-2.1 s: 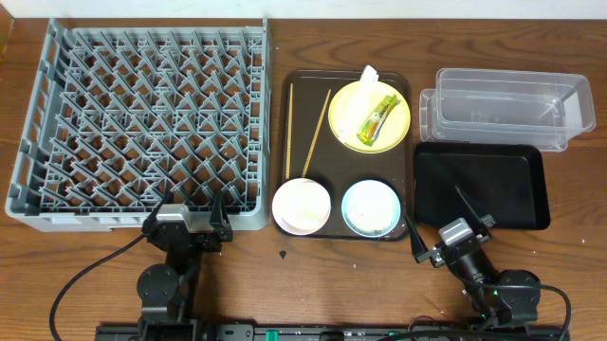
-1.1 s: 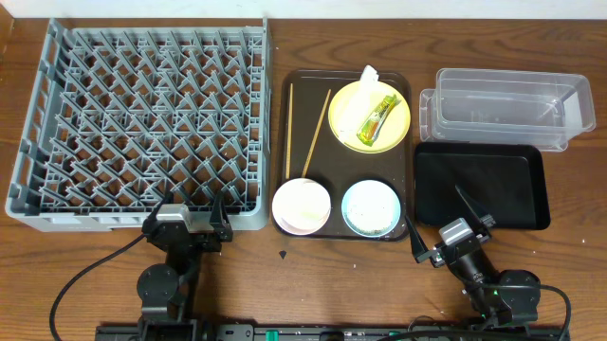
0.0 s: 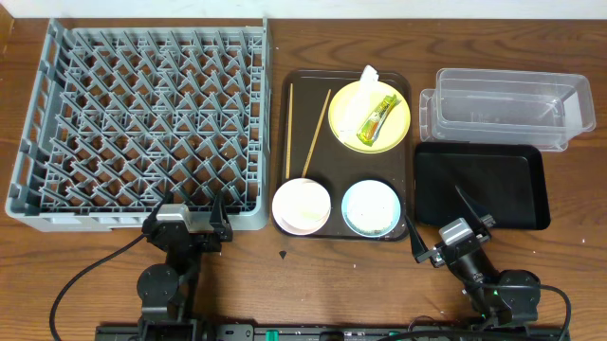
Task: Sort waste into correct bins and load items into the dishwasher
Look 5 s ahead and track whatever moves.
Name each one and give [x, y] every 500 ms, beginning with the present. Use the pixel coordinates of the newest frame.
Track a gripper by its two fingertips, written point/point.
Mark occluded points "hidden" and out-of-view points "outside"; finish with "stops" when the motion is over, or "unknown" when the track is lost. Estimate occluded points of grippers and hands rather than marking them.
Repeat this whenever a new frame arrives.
robot's left gripper: [173, 193]/[220, 193] [173, 193]/[220, 193] [173, 193]/[220, 193] [173, 193]/[220, 193] [173, 193]/[220, 193] [173, 193]/[220, 193] [179, 192]/[226, 195] [167, 170]/[219, 172] [170, 161]/[222, 163] [172, 169]/[223, 170] [172, 169]/[223, 170]
robot's right gripper: [407, 215]/[454, 188] [407, 215]/[454, 188] [407, 215]/[454, 188] [407, 215]/[454, 188] [407, 215]/[454, 188] [407, 215]/[454, 188] [399, 222]/[444, 190] [393, 180]/[432, 138] [375, 134]/[403, 114] [368, 98]/[409, 96] [371, 106]/[392, 110]

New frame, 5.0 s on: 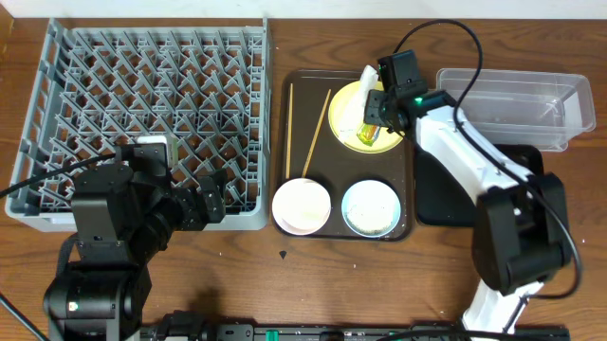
green-yellow snack wrapper: [377, 119] [377, 121] [390, 89] [482, 102] [481, 113] [482, 114] [482, 112] [483, 108] [484, 105] stops
white paper napkin: [358, 103] [358, 103] [358, 103] [358, 103] [358, 103] [358, 103] [388, 108] [440, 116] [481, 123] stops
robot's left gripper: [172, 169]/[223, 170] [172, 169]/[224, 170] [172, 169]/[224, 170] [172, 169]/[224, 170] [172, 169]/[224, 170] [172, 169]/[224, 170] [172, 169]/[224, 170] [172, 169]/[224, 170] [172, 169]/[224, 170] [174, 181]/[225, 181] [175, 181]/[225, 182]
robot's right gripper: [371, 106]/[392, 110] [379, 124]/[382, 125] [399, 91]/[399, 91] [481, 86]/[495, 101] [387, 71]/[411, 75] [351, 101]/[373, 103] [370, 116]/[370, 116] [466, 104]/[466, 104] [467, 97]/[483, 110] [336, 165]/[354, 161] [321, 193]/[328, 190]

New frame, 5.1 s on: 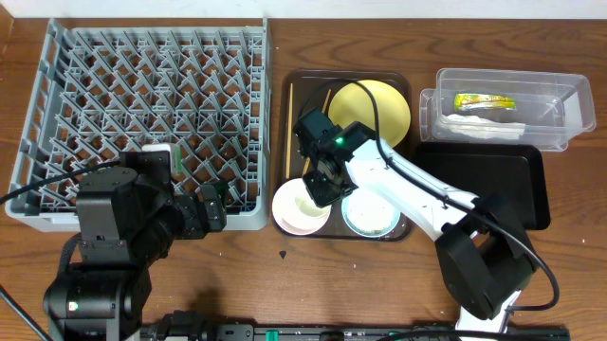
white cup: [303, 203] [331, 163] [301, 156] [290, 172] [277, 168] [191, 156] hidden hidden [139, 190] hidden hidden
robot's left gripper: [175, 182]/[225, 183] [179, 176]/[227, 173] [259, 158]/[282, 169] [275, 170]/[283, 181] [272, 165]/[284, 174] [166, 175]/[194, 160] [113, 195]/[140, 172] [117, 200]/[147, 173] [121, 171]/[159, 145] [168, 175]/[213, 170] [185, 177]/[228, 175]
robot's right gripper: [326, 195]/[327, 194] [349, 156]/[349, 156] [304, 141]/[304, 141] [287, 154]/[287, 154] [303, 136]/[310, 113] [346, 146]/[368, 141] [337, 154]/[364, 144] [337, 155]/[364, 145] [342, 158]/[369, 151] [336, 180]/[362, 177] [343, 195]/[357, 194]

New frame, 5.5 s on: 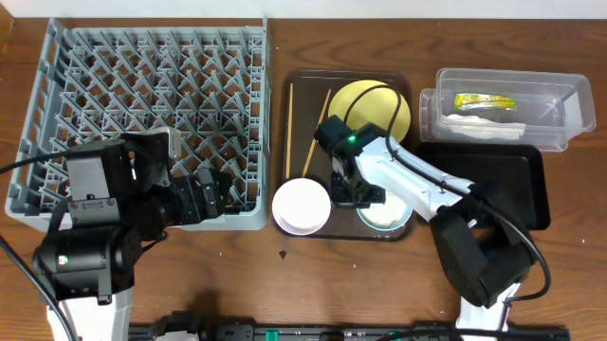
light blue bowl: [384, 203] [400, 176] [431, 164] [446, 165] [453, 165] [454, 163] [455, 164] [449, 169] [418, 179] [388, 188] [378, 196]
rice food scraps: [384, 206] [400, 179] [436, 175] [453, 190] [461, 202] stops
robot's left gripper: [186, 179]/[229, 177] [183, 179]/[232, 177] [182, 179]/[232, 177] [183, 179]/[232, 177] [183, 179]/[232, 177] [183, 179]/[232, 177] [183, 179]/[232, 177] [183, 179]/[232, 177] [183, 178]/[232, 177] [188, 177]/[234, 174] [262, 124]/[299, 133]
robot's right gripper: [357, 203]/[357, 203] [364, 175]/[364, 175] [421, 153]/[421, 153] [448, 165]/[448, 165] [453, 161]/[453, 161] [454, 159]/[454, 159] [453, 161]/[453, 161] [453, 161]/[453, 161] [390, 175]/[390, 175] [353, 209]/[368, 204] [383, 146]/[416, 147]

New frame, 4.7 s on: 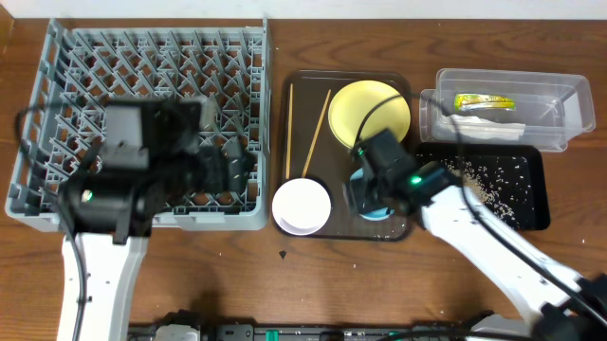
wooden chopstick: [317, 134] [317, 134] [317, 134] [323, 134] [315, 137] [311, 141] [312, 140] [314, 139] [309, 141] [268, 127] [255, 140]
robot's left gripper: [208, 153]/[254, 156] [289, 113]/[319, 123] [303, 133]/[321, 141] [319, 141]/[324, 143] [313, 127]/[315, 128] [288, 102]/[293, 104] [303, 135]/[317, 143] [310, 143]/[317, 146] [303, 141]/[305, 142] [273, 107]/[275, 108] [246, 121]/[255, 123]
robot's right gripper: [347, 193]/[376, 186] [400, 154]/[434, 159] [403, 166]/[435, 171] [404, 166]/[434, 171] stops

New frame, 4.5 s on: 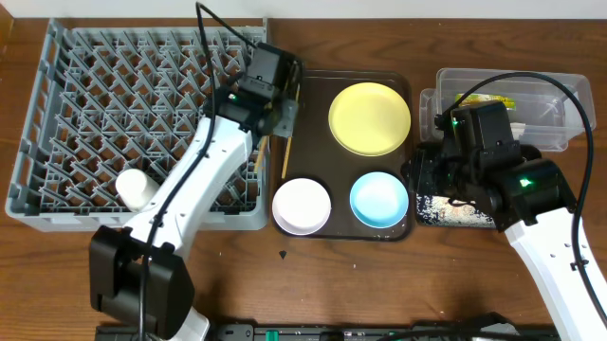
wooden chopstick: [268, 127] [255, 140] [248, 147] stops
wooden chopstick: [291, 131] [291, 131] [291, 131] [291, 131] [291, 131] [291, 131] [291, 131] [291, 131] [291, 131] [303, 133] [310, 134]
robot's left gripper: [273, 107]/[275, 108] [246, 121]/[255, 123] [292, 108]/[302, 112] [296, 127]/[308, 132] [292, 127]/[304, 132] [288, 126]/[300, 131] [303, 133]/[315, 138] [284, 123]/[296, 128] [287, 127]/[300, 132] [307, 135]/[319, 139] [304, 135]/[310, 137]

